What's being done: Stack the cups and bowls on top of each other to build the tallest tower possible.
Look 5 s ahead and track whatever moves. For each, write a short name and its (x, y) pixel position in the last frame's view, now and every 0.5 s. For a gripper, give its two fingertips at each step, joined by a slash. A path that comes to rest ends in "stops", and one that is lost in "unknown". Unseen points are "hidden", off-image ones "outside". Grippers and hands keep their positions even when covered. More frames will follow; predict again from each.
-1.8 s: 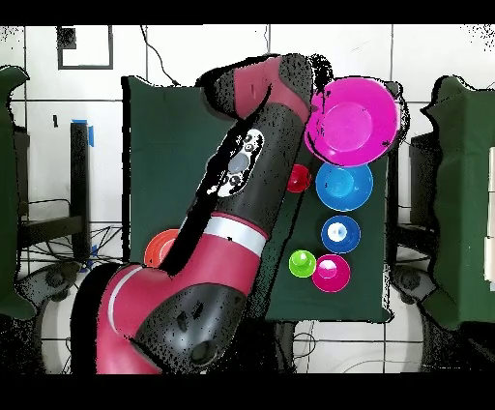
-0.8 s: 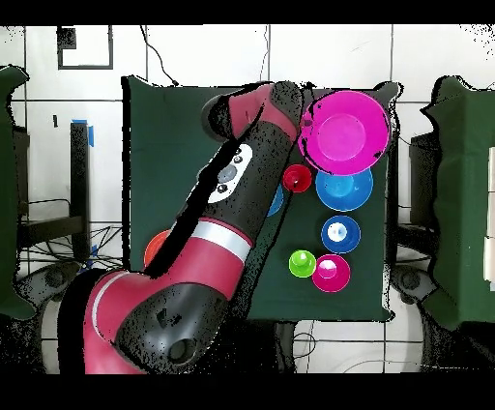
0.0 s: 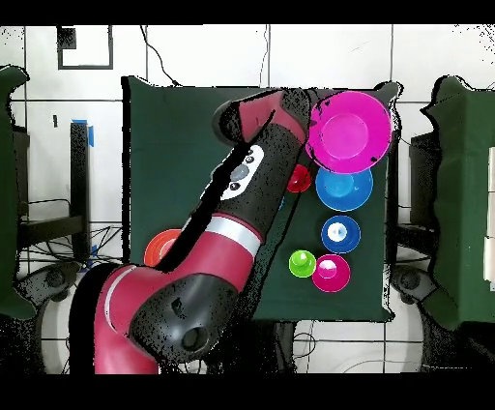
large pink bowl: (350, 132) (349, 125) (349, 125) (349, 128) (349, 129) (349, 125) (349, 124) (347, 125) (341, 123) stops
gripper: (306, 123)/(306, 123) (304, 126)/(304, 126) (303, 125)/(303, 125) (304, 125)/(304, 125) (305, 121)/(305, 121) (305, 115)/(305, 115) (305, 114)/(305, 114) (304, 115)/(304, 115) (298, 116)/(298, 116) stops

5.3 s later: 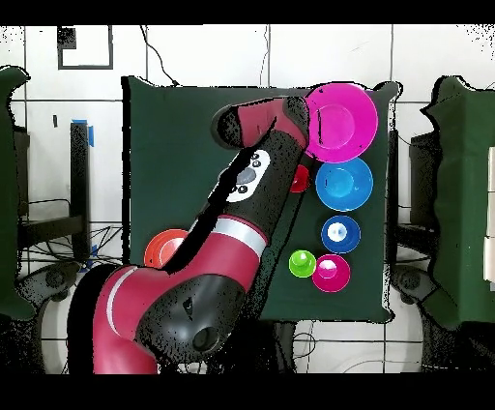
gripper: (294, 118)/(294, 118) (291, 120)/(291, 120) (289, 120)/(289, 120) (290, 120)/(290, 120) (290, 120)/(292, 120) (287, 120)/(300, 119) (290, 118)/(303, 117) (292, 115)/(305, 114) (290, 117)/(304, 117) (278, 118)/(292, 120) (265, 124)/(279, 127)

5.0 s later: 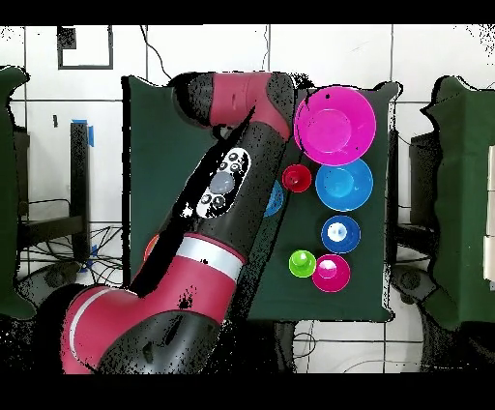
gripper: (265, 124)/(279, 127) (243, 141)/(257, 144) (231, 145)/(244, 149) (231, 148)/(244, 153) (237, 142)/(250, 147) (248, 147)/(261, 152) (254, 148)/(267, 153) (261, 151)/(274, 156) (274, 157)/(286, 162) (291, 170)/(303, 175) (300, 185)/(313, 191)

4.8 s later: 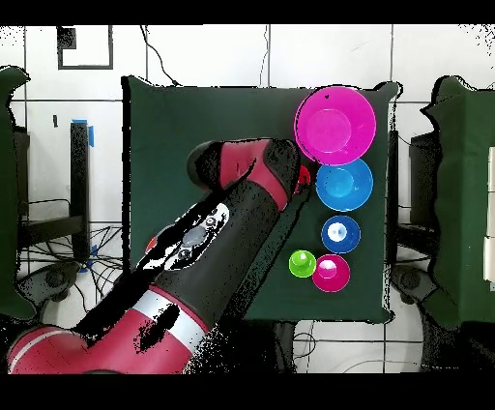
gripper: (298, 180)/(311, 185) (296, 192)/(309, 197) (292, 192)/(305, 196) (288, 186)/(301, 189) (288, 188)/(301, 189) (286, 189)/(299, 190) (282, 189)/(295, 190) (282, 189)/(295, 189) (285, 192)/(299, 193) (297, 194)/(311, 194) (309, 199)/(323, 200)

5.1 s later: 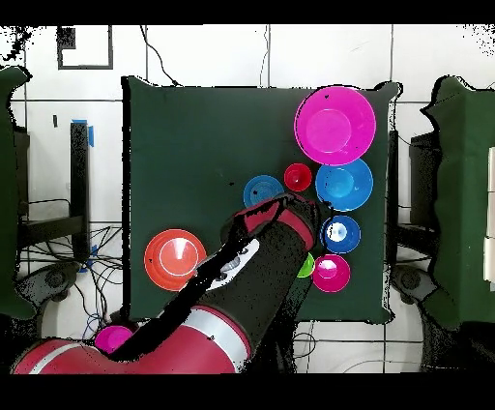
gripper: (310, 201)/(324, 201) (317, 215)/(330, 214) (320, 225)/(332, 223) (320, 229)/(332, 227) (318, 228)/(329, 226) (315, 225)/(326, 223) (313, 224)/(325, 222) (313, 221)/(325, 220) (313, 219)/(324, 216) (313, 214)/(324, 212) (318, 214)/(329, 212)

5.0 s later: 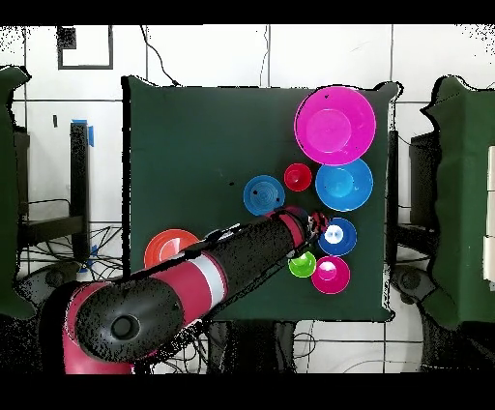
gripper: (318, 214)/(329, 212) (318, 209)/(329, 207) (312, 206)/(323, 204) (311, 206)/(322, 204) (310, 205)/(321, 204) (310, 206)/(321, 204) (312, 207)/(324, 205) (319, 208)/(331, 207) (316, 209)/(327, 208) (311, 205)/(323, 204) (307, 203)/(319, 203)

